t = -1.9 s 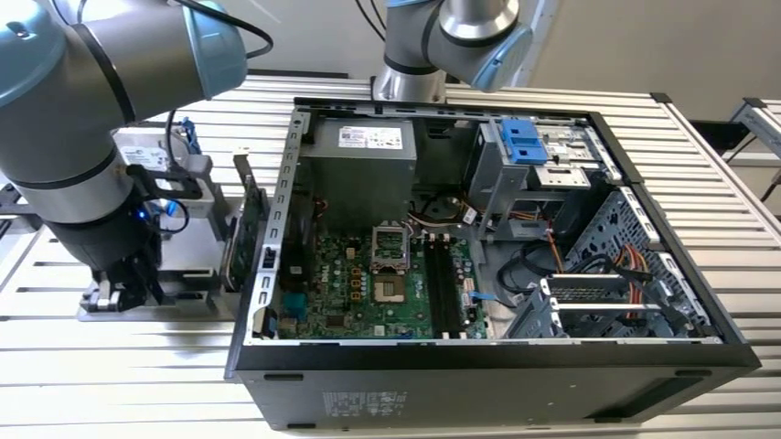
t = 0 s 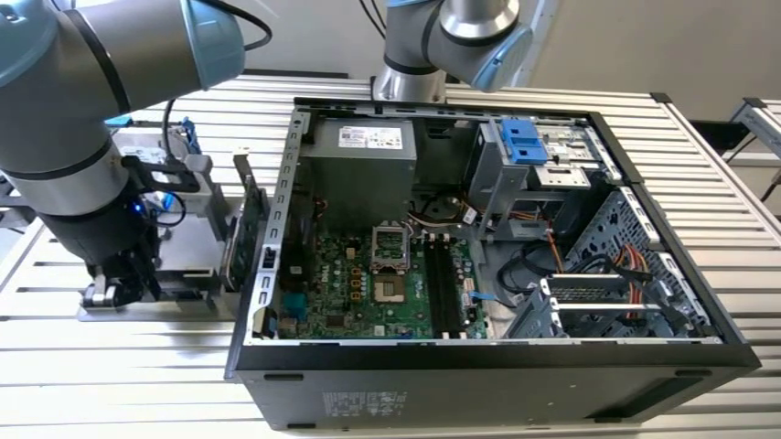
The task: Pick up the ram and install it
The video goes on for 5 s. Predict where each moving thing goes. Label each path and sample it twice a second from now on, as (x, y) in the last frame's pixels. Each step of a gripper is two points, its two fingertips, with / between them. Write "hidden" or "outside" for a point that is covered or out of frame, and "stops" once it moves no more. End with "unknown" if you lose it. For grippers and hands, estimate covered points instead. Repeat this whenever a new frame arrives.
RAM stick: (145, 294) (145, 294) (145, 293) (144, 293) (142, 291) (141, 290) (139, 288) (138, 286) stops

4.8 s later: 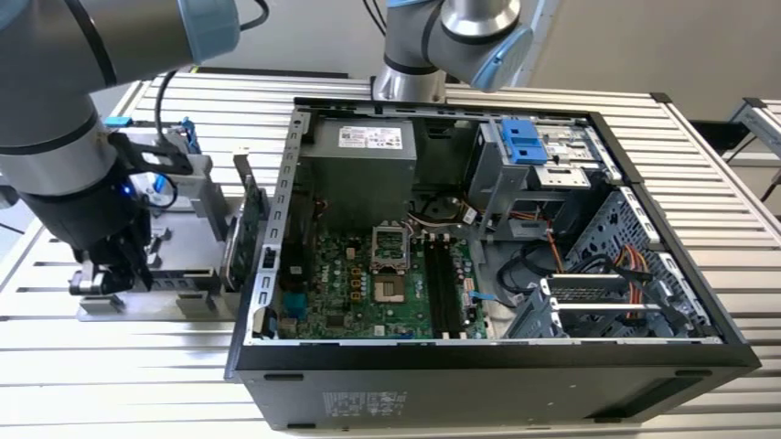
RAM stick: (134, 283) (133, 281) (132, 280) (130, 278) (129, 276) (127, 275) (126, 273) (124, 271) (123, 269) stops
gripper: (144, 287)/(144, 287) (143, 286)/(143, 286) (142, 284)/(142, 284) (140, 282)/(140, 282) (138, 280)/(138, 280) (137, 278)/(137, 278) (136, 276)/(136, 276) (135, 275)/(135, 275) (133, 272)/(133, 272) stops

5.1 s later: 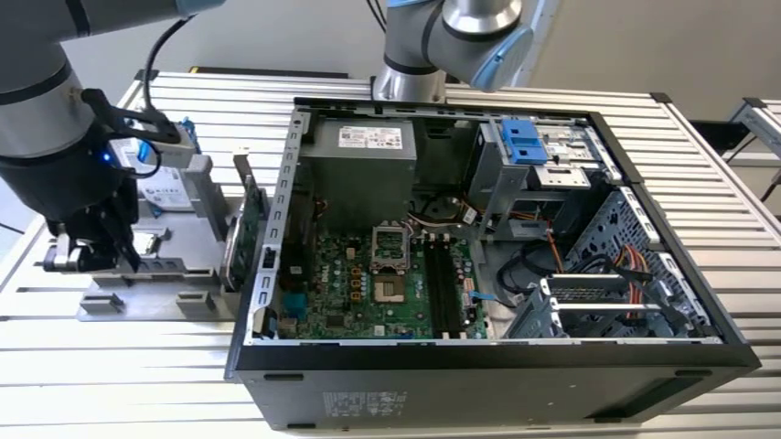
RAM stick: (120, 265) (118, 262) (116, 260) (115, 259) (113, 257) (112, 255) (111, 253) (109, 250) (107, 248) stops
gripper: (130, 268)/(130, 268) (129, 266)/(129, 266) (127, 263)/(127, 263) (125, 261)/(125, 261) (124, 259)/(124, 259) (122, 257)/(122, 257) (121, 255)/(121, 255) (119, 253)/(119, 253) (118, 251)/(118, 251) stops

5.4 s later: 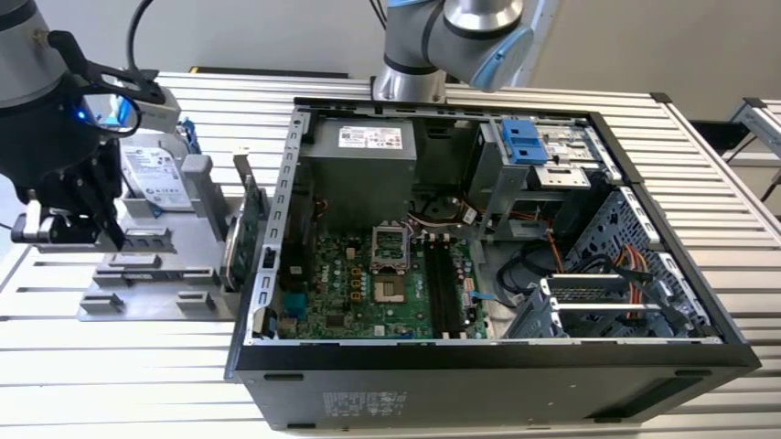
RAM stick: (103, 243) (100, 241) (99, 239) (97, 237) (96, 236) (94, 234) (92, 232) (91, 229) (89, 227) stops
gripper: (114, 246)/(114, 246) (112, 244)/(112, 244) (111, 242)/(111, 242) (109, 240)/(109, 240) (108, 238)/(108, 238) (106, 236)/(106, 236) (105, 235)/(105, 235) (104, 233)/(104, 233) (102, 231)/(102, 231) (100, 228)/(100, 228) (98, 225)/(98, 225)

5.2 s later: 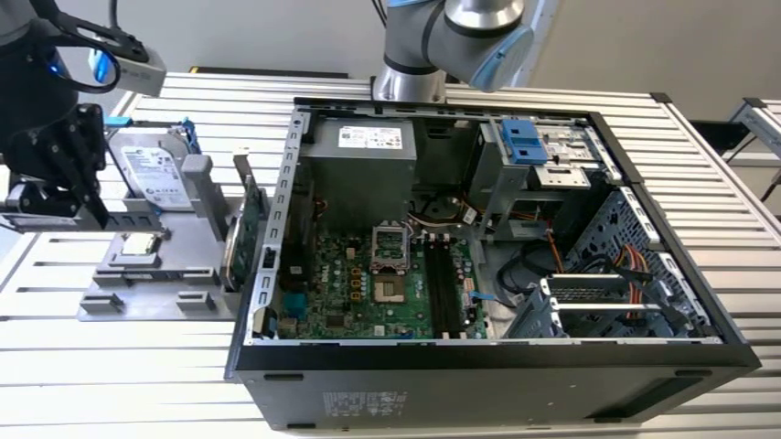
RAM stick: (85, 222) (83, 219) (80, 216) (78, 213) (76, 210) (74, 207) (72, 204) (70, 201) (67, 198) stops
gripper: (97, 224)/(97, 224) (95, 221)/(95, 221) (93, 218)/(93, 218) (90, 215)/(90, 215) (88, 212)/(88, 212) (86, 209)/(86, 209) (83, 206)/(83, 206) (81, 203)/(81, 203) (79, 200)/(79, 200) stops

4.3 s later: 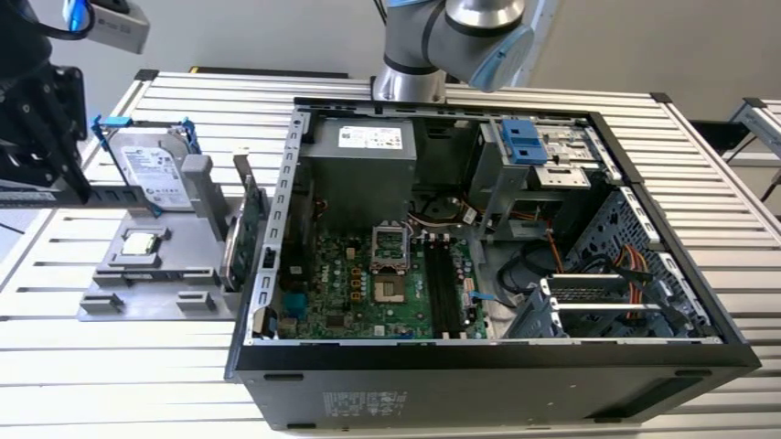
RAM stick: (66, 196) (65, 195) (65, 194) (64, 193) (65, 193) (73, 193) (81, 193) (90, 193) (98, 193) (107, 193) (116, 193)
gripper: (78, 199)/(78, 199) (76, 196)/(76, 196) (75, 195)/(75, 195) (75, 195)/(75, 195) (75, 195)/(75, 195) (82, 195)/(82, 195) (92, 195)/(92, 195) (100, 195)/(100, 195) (108, 195)/(108, 195) (119, 195)/(119, 195) (128, 195)/(128, 195)

